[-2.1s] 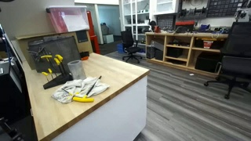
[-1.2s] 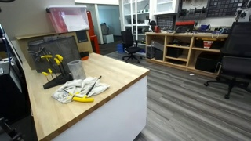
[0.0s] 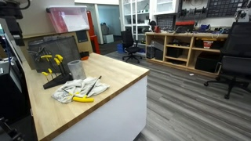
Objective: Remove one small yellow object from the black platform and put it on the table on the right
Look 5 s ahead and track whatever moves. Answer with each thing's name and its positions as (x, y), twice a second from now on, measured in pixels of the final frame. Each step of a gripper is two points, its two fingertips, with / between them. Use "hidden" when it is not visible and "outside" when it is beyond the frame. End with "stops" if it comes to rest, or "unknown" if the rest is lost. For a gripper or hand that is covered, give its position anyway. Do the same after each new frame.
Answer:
gripper: (21, 45)/(22, 46) (30, 45)/(32, 46) (32, 48)/(34, 49) (33, 49)/(35, 49) (33, 49)/(36, 49) (30, 53)/(36, 53) (20, 61)/(28, 60) (23, 72)/(34, 68) (27, 76)/(37, 71) (28, 76)/(38, 70) (31, 74)/(41, 68)

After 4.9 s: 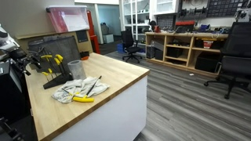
gripper: (30, 75)/(40, 69) (34, 73)/(43, 68) (35, 76)/(44, 71) (36, 79)/(46, 73) (39, 80)/(47, 75) (43, 78)/(45, 77) stops

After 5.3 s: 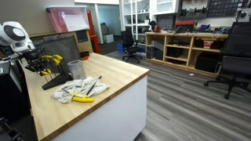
small yellow T-handle hex key: (45, 74) (37, 76) (30, 78) (33, 78) (44, 73) (57, 65) (63, 64) (66, 67) (69, 70) (71, 73) (72, 76)
gripper: (43, 76)/(45, 75) (37, 74)/(40, 73) (27, 79)/(30, 78) (26, 81)/(30, 80) (42, 76)/(45, 75) (56, 67)/(59, 66) (61, 66)/(63, 65) (60, 67)/(62, 67) (64, 72)/(66, 71) (70, 77)/(71, 77) (70, 79)/(71, 78)

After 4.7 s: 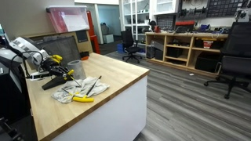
small yellow T-handle hex key: (72, 75) (71, 76) (70, 86) (72, 88) stops
gripper: (70, 78)/(72, 78) (69, 79)/(71, 79) (68, 84)/(71, 83) (53, 80)/(60, 78) (28, 70)/(38, 68) (13, 67)/(23, 66) (11, 65)/(17, 66) (18, 60)/(19, 62) (19, 55)/(19, 55) (21, 50)/(19, 50) (24, 45)/(22, 45)

